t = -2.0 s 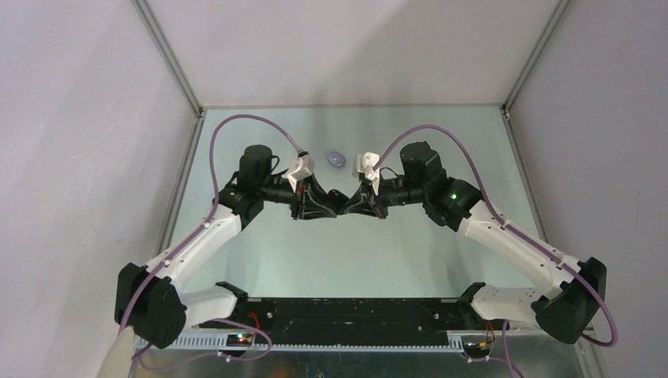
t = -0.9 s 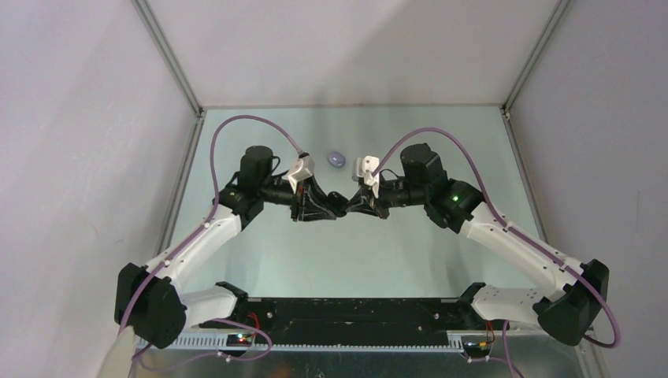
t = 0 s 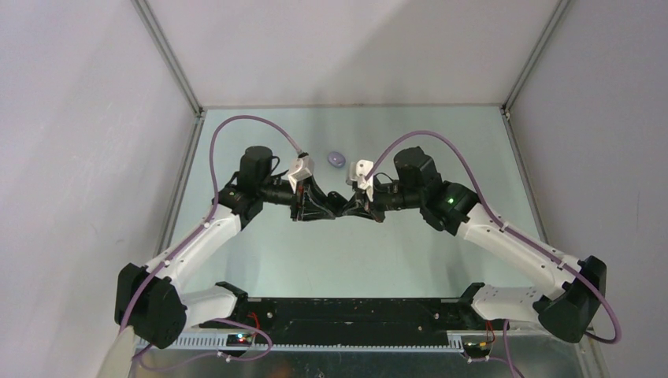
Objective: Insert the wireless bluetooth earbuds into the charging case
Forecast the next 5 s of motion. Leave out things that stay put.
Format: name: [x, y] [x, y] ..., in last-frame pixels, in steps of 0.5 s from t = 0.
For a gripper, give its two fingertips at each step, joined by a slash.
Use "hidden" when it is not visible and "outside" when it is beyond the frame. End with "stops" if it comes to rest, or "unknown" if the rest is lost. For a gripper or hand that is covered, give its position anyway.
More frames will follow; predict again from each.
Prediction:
black charging case: [336, 204] [337, 199] [337, 196] [337, 196] [338, 199] [329, 200] [306, 199] [283, 199] [278, 198] stops
black earbud: [340, 210] [343, 204] [342, 203] [341, 203] [341, 206] [330, 207] [307, 206] [284, 204] [278, 203] stops
robot's left gripper: [337, 210]/[336, 216] [339, 205]/[338, 211] [339, 202]/[339, 209] [339, 202]/[339, 209] [338, 202]/[338, 209] [336, 207]/[335, 214] [301, 188]/[302, 197] [281, 198]/[283, 206] stops
robot's right gripper: [343, 210]/[343, 210] [345, 203]/[345, 203] [344, 201]/[344, 201] [343, 204]/[344, 200] [347, 206]/[348, 198] [352, 197]/[352, 193] [333, 186]/[338, 177] [301, 202]/[306, 198] [298, 206]/[301, 205] stops

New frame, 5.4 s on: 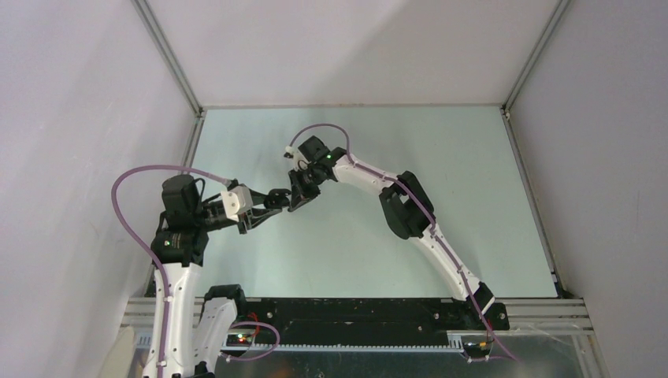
black charging case: [278, 198] [291, 204] [308, 210] [320, 220] [329, 229] stops
black earbud: [278, 204] [292, 209] [309, 217] hidden hidden hidden hidden hidden hidden hidden hidden
black earbud: [292, 207] [323, 192] [361, 173] hidden hidden hidden hidden hidden hidden hidden hidden
robot's left gripper: [279, 199]/[282, 208] [281, 201]/[284, 209] [307, 215]/[307, 223] [325, 230]/[324, 237] [328, 232]/[327, 239] stops
robot's right gripper: [292, 209]/[293, 209] [315, 201]/[315, 201] [368, 160]/[368, 159] [359, 211]/[359, 210] [337, 237]/[337, 237] [334, 230]/[334, 230] stops

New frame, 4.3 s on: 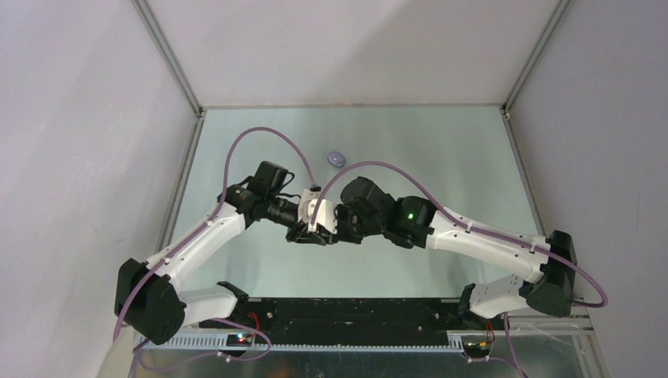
black charging case: [327, 233] [327, 232] [327, 232] [326, 234] [325, 236] [325, 237] [324, 237] [324, 234] [323, 223] [320, 212] [318, 211]
robot's left gripper: [328, 236]/[327, 243] [329, 236]/[327, 243] [329, 235]/[328, 242] [328, 237]/[327, 244] [327, 239]/[326, 245] [327, 240]/[325, 247] [327, 239]/[326, 246] [329, 234]/[327, 241] [329, 231]/[328, 238] [318, 214]/[318, 221] [317, 214]/[317, 221]
robot's right gripper: [330, 231]/[330, 231] [330, 233]/[330, 231] [330, 231]/[330, 228] [329, 232]/[329, 231] [328, 235]/[328, 233] [328, 235]/[328, 234] [328, 236]/[328, 235] [324, 249]/[324, 243] [331, 241]/[331, 230] [364, 209]/[368, 199] [363, 212]/[364, 207]

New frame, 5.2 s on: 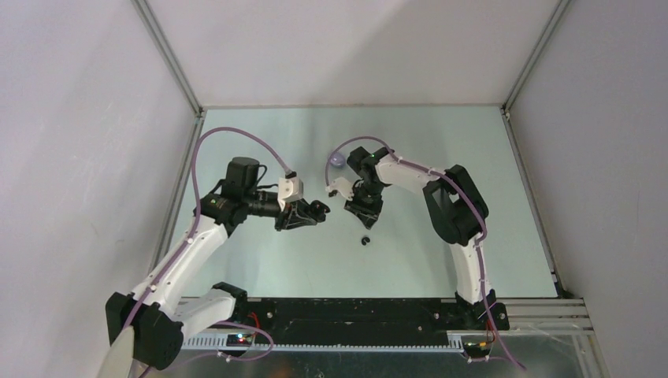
black earbud: [365, 240] [365, 240] [356, 247] [354, 249] [354, 249] [354, 249] [354, 249] [354, 249] [353, 249] [352, 250] [353, 243]
robot's right gripper: [368, 227]/[370, 222] [370, 247]/[371, 241] [361, 258]/[361, 252] [360, 260]/[360, 254] [358, 233]/[361, 226] [357, 241]/[359, 236] [356, 245]/[358, 240] [356, 249]/[358, 244] [355, 250]/[357, 246] stops

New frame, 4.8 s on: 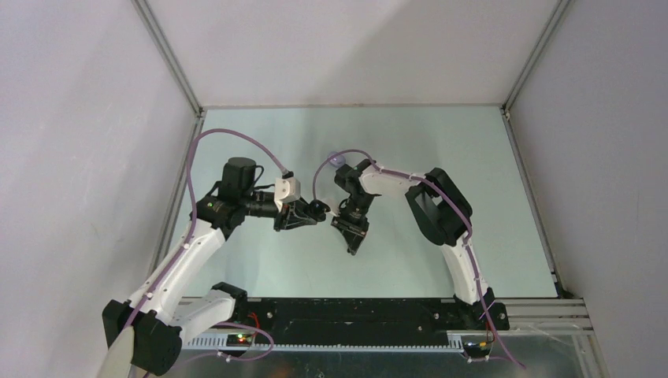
black charging case: [317, 210] [320, 209] [324, 200] [331, 188] hidden hidden hidden hidden hidden hidden hidden
black earbud: [319, 216] [322, 215] [326, 206] [335, 193] hidden hidden hidden hidden hidden hidden hidden
black earbud: [352, 251] [356, 226] hidden hidden hidden hidden hidden hidden hidden hidden hidden
robot's left gripper: [317, 214]/[317, 221] [318, 213]/[318, 220] [322, 213]/[323, 221] [335, 187]/[335, 195] [340, 190]/[341, 198] [339, 198]/[340, 206] [340, 200]/[341, 208] stops
robot's right gripper: [353, 252]/[354, 250] [355, 241]/[356, 240] [363, 189]/[364, 185] [346, 167]/[346, 163] [343, 196]/[343, 191] [343, 200]/[342, 196] [334, 208]/[334, 204] [333, 204]/[333, 200] stops

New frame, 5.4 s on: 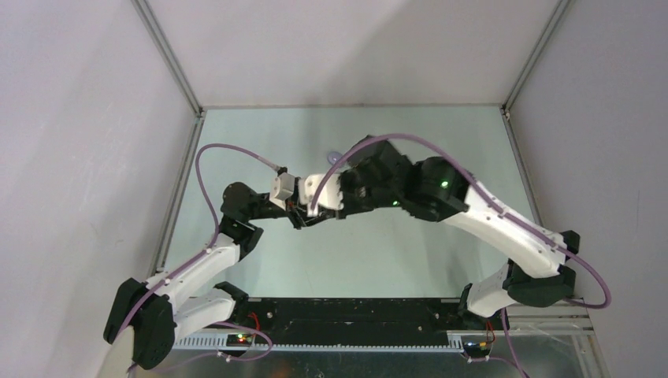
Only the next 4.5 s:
black charging case: [333, 205] [337, 203] [338, 206] [344, 193] [360, 171] [370, 165] stops
robot's left gripper: [340, 204]/[340, 213] [340, 205]/[340, 213] [341, 206]/[341, 215] [345, 199]/[345, 206] [365, 166]/[368, 169] [374, 170]/[377, 169] [368, 174]/[375, 172] [364, 178]/[383, 172] [335, 185]/[356, 191] [199, 156]/[239, 168]
robot's right gripper: [338, 199]/[337, 187] [349, 179]/[351, 168] [343, 200]/[343, 190] [370, 208]/[375, 174] [395, 182]/[410, 155] [413, 175]/[433, 150] [413, 178]/[432, 151] [413, 178]/[433, 151] [423, 178]/[447, 151] [462, 186]/[504, 168]

